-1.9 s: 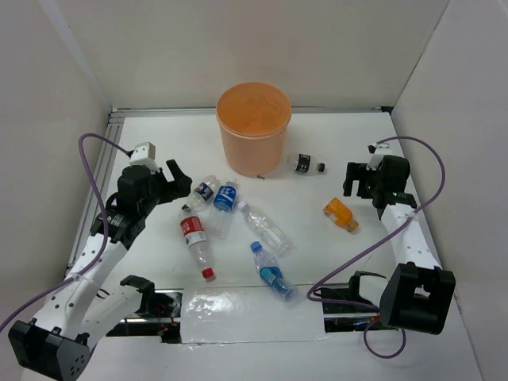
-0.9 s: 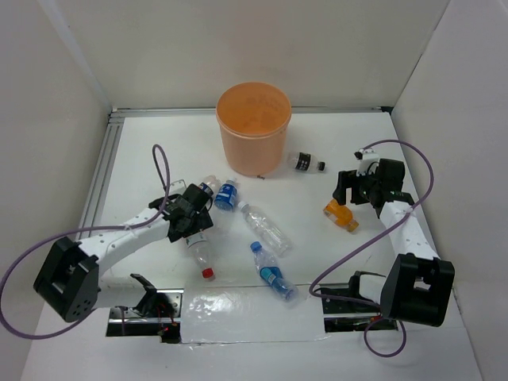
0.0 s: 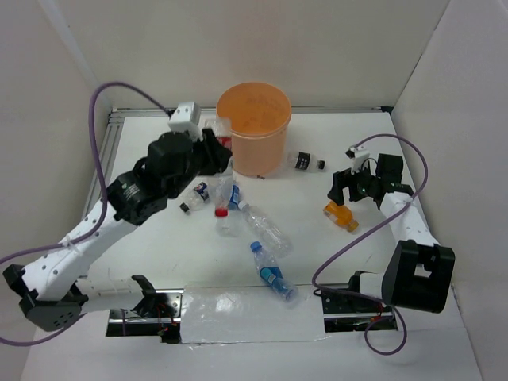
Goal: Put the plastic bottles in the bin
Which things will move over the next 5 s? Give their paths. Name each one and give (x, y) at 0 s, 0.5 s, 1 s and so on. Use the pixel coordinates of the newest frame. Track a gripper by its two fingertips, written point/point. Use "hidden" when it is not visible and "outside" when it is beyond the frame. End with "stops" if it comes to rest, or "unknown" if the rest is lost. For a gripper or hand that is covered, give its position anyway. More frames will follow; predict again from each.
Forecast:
clear bottle with red label and cap: (221, 165) (250, 80) (261, 121) hidden hidden hidden hidden hidden hidden hidden hidden
small orange bottle: (341, 215) (341, 215) (341, 215) (340, 206) (315, 95) (248, 120) hidden hidden hidden hidden hidden
small bottle with dark blue label and black cap: (198, 194) (201, 194) (201, 194) (201, 194) (201, 194) (201, 194) (203, 194) (214, 126) (250, 88) hidden hidden
small bottle with black label and cap: (305, 162) (305, 162) (305, 162) (305, 162) (305, 162) (305, 162) (305, 162) (305, 162) (305, 162) (304, 162) (319, 150)
robot's left gripper: (218, 151)/(232, 151) (240, 65)/(254, 63) (237, 83)/(265, 82) (184, 143)/(212, 149) (191, 173)/(213, 183) (191, 180)/(212, 190) (199, 191)/(212, 198) (207, 116)/(224, 123) (253, 85)/(271, 88) (236, 104)/(263, 111) (203, 201)/(227, 211)
robot's right gripper: (329, 195)/(349, 186) (328, 201)/(347, 190) (330, 213)/(347, 200) (331, 212)/(340, 202) (300, 105)/(307, 83) (249, 121)/(254, 97) (303, 100)/(315, 78) (313, 157)/(325, 142) (313, 166)/(325, 151) (303, 169)/(310, 152) (306, 173)/(309, 164)

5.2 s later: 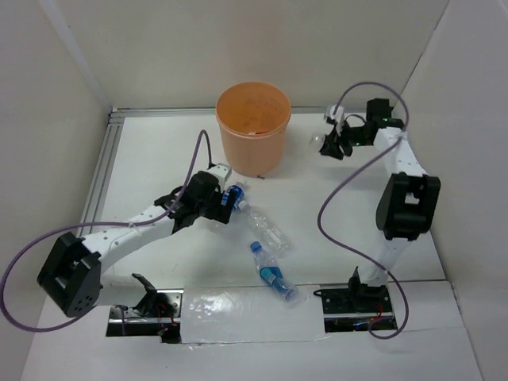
small bottle with black label and cap: (327, 144) (268, 91) (243, 122) (251, 124) hidden hidden hidden hidden hidden hidden hidden
bottle with blue label and white cap: (227, 207) (227, 207) (229, 190) (242, 138) (256, 100) (256, 121) stops
clear unlabelled bottle: (265, 228) (265, 228) (265, 228) (265, 228) (265, 228) (264, 228) (243, 188) (226, 135) (244, 104) (249, 127) (253, 127)
bottle with light blue label and blue cap: (274, 272) (274, 272) (274, 272) (274, 272) (274, 272) (274, 272) (274, 272) (274, 272) (274, 272) (277, 271) (288, 249)
robot's left gripper: (206, 202)/(230, 211) (211, 202)/(233, 212) (217, 203)/(229, 208) (231, 136)/(244, 143) (247, 96)/(271, 99) (214, 109)/(242, 113) (198, 235)/(219, 238) (214, 246)/(233, 246) (236, 265)/(255, 251) (260, 270)/(282, 256) (279, 242)/(281, 242)
robot's right gripper: (320, 153)/(324, 141) (256, 101)/(260, 79) (270, 103)/(281, 78) (310, 164)/(311, 162) (285, 217)/(290, 198) (259, 233)/(270, 216) (255, 234)/(260, 224) (222, 129)/(227, 113) (238, 104)/(255, 84) (310, 98)/(333, 83) (334, 164)/(344, 158)

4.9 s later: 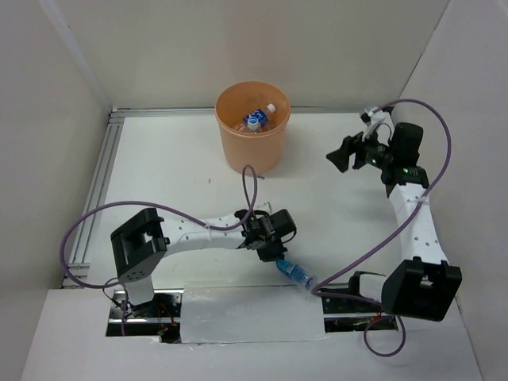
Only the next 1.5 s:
bottle with light blue label and blue cap: (289, 268) (281, 174) (269, 96) (259, 110)
robot's left gripper: (279, 257)/(280, 257) (259, 112)/(260, 112) (248, 90)/(263, 87) (230, 91)/(258, 88)
robot's right gripper: (328, 154)/(344, 145) (335, 192)/(341, 188) (328, 204)/(346, 189) (326, 204)/(345, 191)

